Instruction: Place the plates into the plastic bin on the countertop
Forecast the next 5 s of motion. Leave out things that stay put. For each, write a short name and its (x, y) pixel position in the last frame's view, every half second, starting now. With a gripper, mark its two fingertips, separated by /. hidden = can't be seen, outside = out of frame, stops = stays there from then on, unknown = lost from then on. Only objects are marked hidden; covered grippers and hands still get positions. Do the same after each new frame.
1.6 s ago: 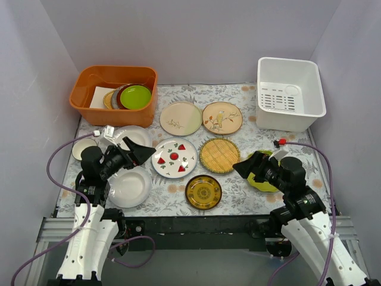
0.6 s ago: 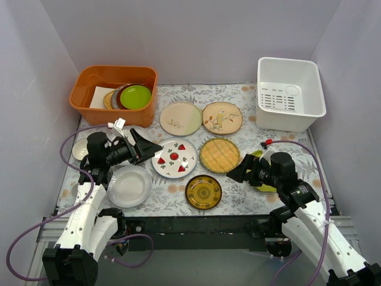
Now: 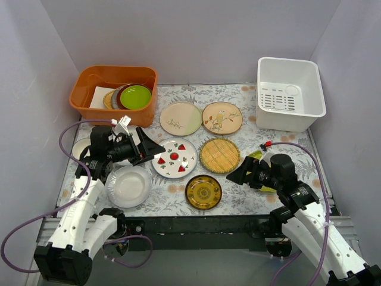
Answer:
robot's left gripper: (154, 156)/(165, 149) (155, 168)/(170, 159) (153, 172)/(170, 162) (154, 174)/(171, 163) (152, 176)/(170, 164) (153, 176)/(169, 164) (153, 176)/(170, 164) (154, 177)/(170, 165) (156, 178)/(173, 167) stops
robot's right gripper: (227, 176)/(239, 179) (222, 176)/(234, 178) (211, 167)/(223, 168) (196, 151)/(207, 149) (190, 149)/(201, 148) (185, 144)/(194, 142) (185, 147)/(194, 145) (184, 147)/(192, 145) (186, 147)/(191, 146) (191, 148)/(191, 148) (195, 143)/(195, 143)

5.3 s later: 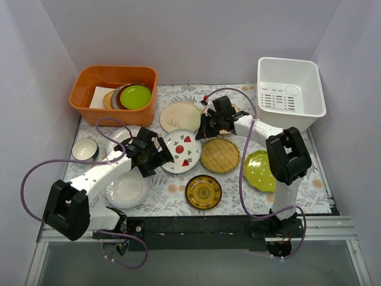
white watermelon-pattern plate: (180, 151) (182, 144) (182, 147) (184, 151) (186, 152) (185, 157) (182, 158) (182, 157) (180, 152) (187, 149) (197, 144)
robot's left gripper: (155, 172)/(173, 161) (159, 172)/(174, 160) (164, 167)/(176, 154) (174, 156)/(175, 155) (173, 159)/(174, 158) (173, 163)/(174, 162) (169, 164)/(171, 163) (169, 163)/(170, 162) (167, 162)/(171, 158) (163, 165)/(175, 154) (161, 164)/(174, 154)
robot's right gripper: (197, 138)/(197, 138) (201, 130)/(201, 130) (201, 137)/(201, 137) (205, 139)/(205, 139) (202, 144)/(205, 145) (203, 152)/(207, 153) (203, 158)/(207, 160) (195, 163)/(196, 164) (196, 157)/(196, 157) (201, 153)/(201, 153) (214, 147)/(214, 147)

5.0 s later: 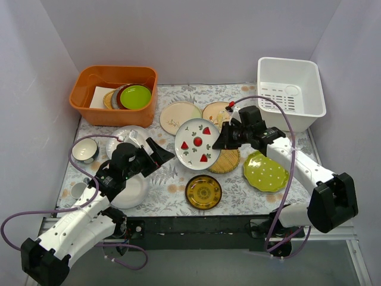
white watermelon-pattern plate: (198, 144) (206, 127) (225, 108) (250, 92) (271, 81) (283, 83) (282, 87) (279, 95) (276, 91) (273, 94) (273, 94)
white plastic bin: (290, 94) (290, 94) (290, 94) (290, 94) (290, 94) (290, 94) (289, 94) (286, 94) (281, 95) (278, 95) (278, 95)
robot's left gripper: (161, 164)/(174, 154) (159, 168)/(173, 158) (159, 169)/(173, 158) (158, 171)/(172, 160) (158, 172)/(172, 161) (160, 172)/(173, 162) (161, 175)/(175, 164) (161, 176)/(175, 165) stops
robot's right gripper: (214, 146)/(214, 146) (222, 133)/(222, 133) (240, 113)/(240, 113) (269, 97)/(269, 97) (282, 91)/(283, 91) (295, 92)/(296, 93) (294, 95)/(295, 95) (287, 106)/(287, 106) (283, 102)/(284, 103) stops

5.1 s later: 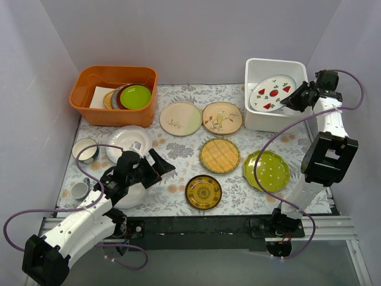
white watermelon-pattern plate: (273, 94) (268, 92) (266, 94) (265, 97) (266, 99) (266, 103) stops
robot's right gripper: (282, 102)/(283, 103) (278, 99)/(278, 99) (275, 101)/(275, 101) (272, 101)/(274, 102) (272, 102)/(277, 105) (272, 107)/(280, 112) (272, 105)/(284, 112) (275, 91)/(288, 98) (261, 94)/(274, 98) (240, 106)/(253, 108) (219, 121)/(232, 120)

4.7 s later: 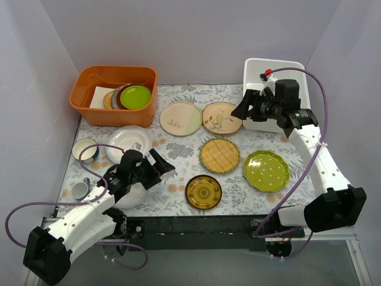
cream and green sprig plate: (181, 119) (181, 119) (181, 119) (181, 119) (181, 120) (182, 124) (180, 136) (177, 149) (176, 157) stops
robot's left gripper: (161, 179)/(174, 167) (165, 170)/(178, 158) (166, 163)/(179, 151) (163, 164)/(176, 153) (161, 165)/(174, 154) (160, 166)/(173, 154) (160, 168)/(172, 156) (160, 169)/(172, 157) (159, 169)/(172, 158) (156, 173)/(171, 161) (156, 176)/(170, 163)
robot's right gripper: (232, 113)/(244, 114) (214, 125)/(226, 124) (191, 130)/(202, 129) (187, 128)/(187, 128) (184, 132)/(184, 132) (181, 139)/(181, 139) (175, 155)/(175, 155) (172, 168)/(172, 168) (174, 162)/(174, 161) (183, 141)/(193, 137) (188, 137)/(196, 135)

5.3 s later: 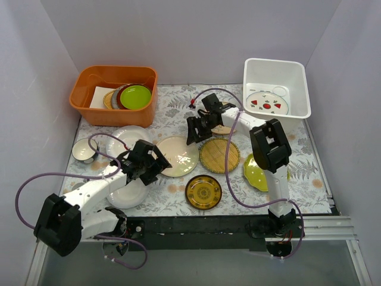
cream and green sprig plate: (176, 156) (176, 156) (176, 156) (176, 157) (177, 158) (177, 154) (188, 157) (195, 166) (196, 167) stops
robot's left gripper: (157, 178)/(170, 166) (159, 179)/(172, 167) (163, 179)/(175, 168) (165, 178)/(176, 167) (166, 178)/(177, 167) (167, 178)/(179, 168) (169, 178)/(180, 168) (170, 178)/(182, 168) (174, 176)/(182, 169) stops
robot's right gripper: (187, 143)/(195, 142) (188, 144)/(195, 142) (188, 145)/(193, 144) (191, 146)/(191, 146) (194, 146)/(194, 146) (192, 140)/(192, 140) (205, 144)/(205, 144) (215, 156)/(215, 156) (214, 157)/(216, 157) (215, 159)/(219, 159) (216, 163)/(221, 164)

